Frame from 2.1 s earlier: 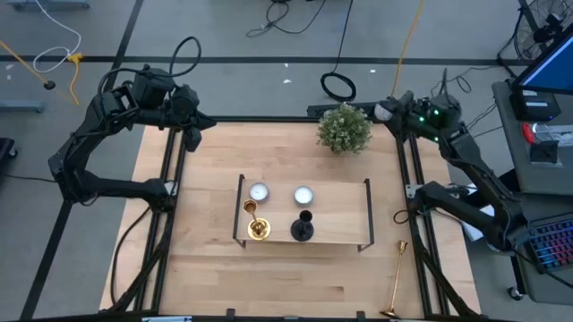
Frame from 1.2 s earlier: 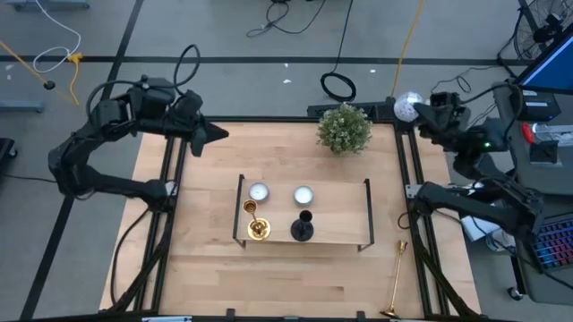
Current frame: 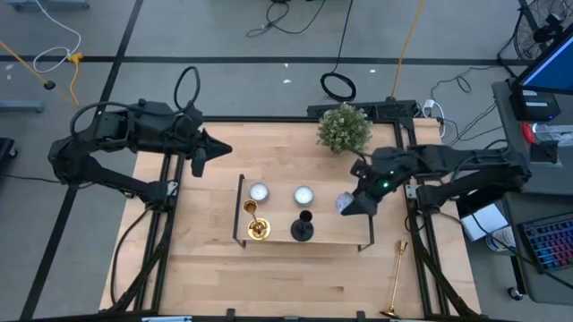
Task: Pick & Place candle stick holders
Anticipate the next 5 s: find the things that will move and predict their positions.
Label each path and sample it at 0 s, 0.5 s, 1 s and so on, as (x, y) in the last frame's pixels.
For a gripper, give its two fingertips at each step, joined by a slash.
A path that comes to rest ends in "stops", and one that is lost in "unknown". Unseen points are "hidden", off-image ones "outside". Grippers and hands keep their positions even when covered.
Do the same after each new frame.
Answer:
robot's right gripper: (341, 213)/(345, 205) (344, 221)/(348, 207) (345, 210)/(347, 193) (351, 206)/(353, 189) (352, 202)/(353, 185) (353, 203)/(355, 185) stops

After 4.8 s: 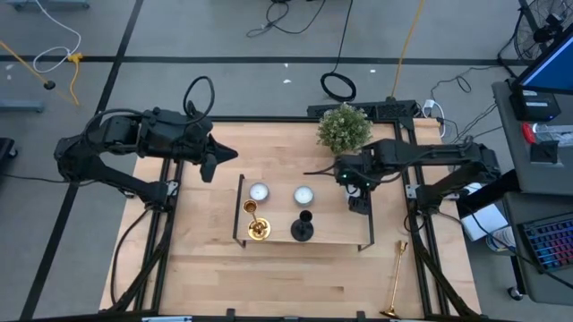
robot's left gripper: (238, 153)/(238, 154) (238, 151)/(239, 153) (238, 152)/(239, 153) (238, 152)/(239, 153) (238, 164)/(238, 165) (227, 181)/(227, 183) (221, 194)/(220, 196) (217, 190)/(217, 192) stops
robot's right gripper: (354, 203)/(358, 183) (348, 202)/(353, 182) (324, 195)/(329, 176) (321, 193)/(325, 176) (354, 238)/(341, 225) (354, 297)/(357, 289) (389, 310)/(414, 306) (378, 306)/(401, 305) (389, 298)/(411, 295) (385, 285)/(403, 282) (388, 283)/(400, 281)

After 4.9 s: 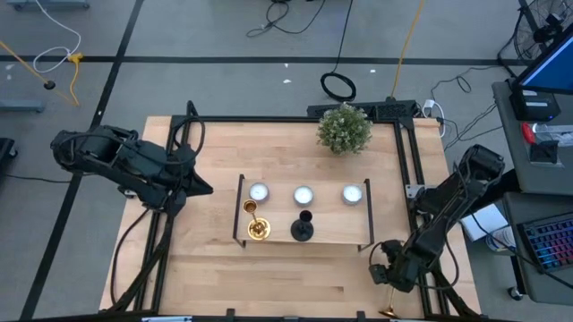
tall gold candlestick holder: (395, 281) (394, 281) (394, 283) (395, 290) (392, 270) (399, 227) (414, 191) (394, 194) (375, 198) (358, 207) (355, 211)
robot's left gripper: (214, 190)/(214, 192) (214, 190)/(214, 192) (214, 189)/(214, 191) (215, 188)/(215, 190) (216, 185)/(216, 187) (227, 154)/(227, 156) (241, 119)/(241, 120) (270, 135)/(271, 136) (263, 127)/(264, 128) (264, 136)/(264, 137) (264, 140)/(264, 141)
robot's right gripper: (387, 283)/(401, 281) (391, 289)/(398, 287) (393, 291)/(394, 291) (398, 309)/(398, 309) (376, 286)/(376, 286) (379, 233)/(379, 232) (389, 193)/(389, 192) (377, 198)/(377, 198) (351, 192)/(351, 192) (345, 211)/(345, 211) (343, 214)/(343, 213)

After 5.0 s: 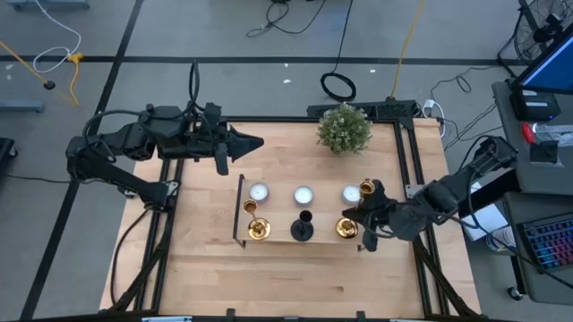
tall gold candlestick holder: (355, 211) (358, 217) (359, 217) (358, 219) stops
robot's right gripper: (343, 214)/(343, 213) (347, 219)/(347, 218) (347, 219)/(348, 219) (347, 221)/(347, 220) (347, 223)/(348, 219) (347, 226)/(349, 222) (347, 227)/(349, 220) (343, 232)/(347, 220) (345, 231)/(348, 219) (353, 225)/(356, 213) (360, 230)/(363, 218)

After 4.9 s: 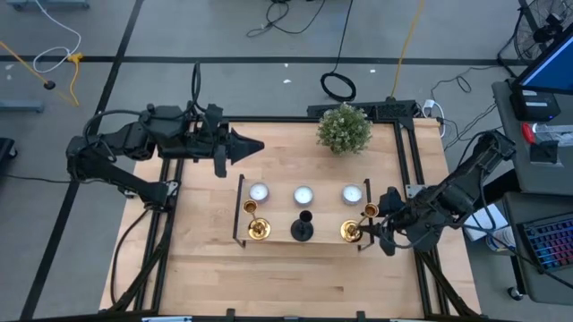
robot's left gripper: (264, 144)/(265, 145) (265, 143)/(265, 144) (264, 142)/(265, 143) (263, 134)/(263, 135) (258, 163)/(258, 164) (249, 160)/(250, 161) (250, 154)/(251, 155) (250, 158)/(251, 159) stops
robot's right gripper: (359, 228)/(362, 216) (371, 222)/(376, 211) (365, 204)/(369, 196) (366, 188)/(366, 187) (367, 182)/(367, 182) (372, 184)/(372, 184) (367, 199)/(367, 199) (357, 201)/(357, 201) (356, 197)/(356, 197) (355, 196)/(355, 196) (355, 186)/(355, 186)

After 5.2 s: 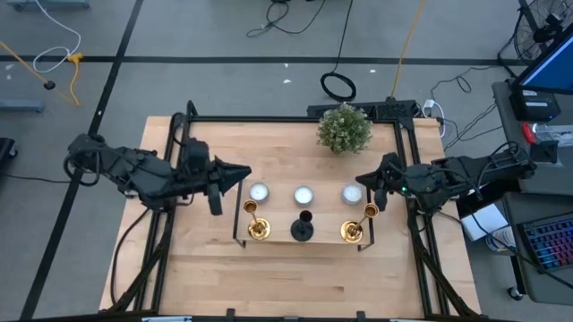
robot's left gripper: (252, 167)/(253, 169) (254, 172)/(254, 174) (253, 175)/(254, 176) (252, 176)/(253, 178) (252, 180)/(252, 182) stops
robot's right gripper: (356, 179)/(356, 179) (356, 175)/(356, 175) (356, 175)/(356, 175) (356, 177)/(356, 177) (348, 198)/(348, 198) (350, 205)/(350, 205) (351, 212)/(351, 212) (353, 219)/(353, 219) (353, 222)/(353, 222) stops

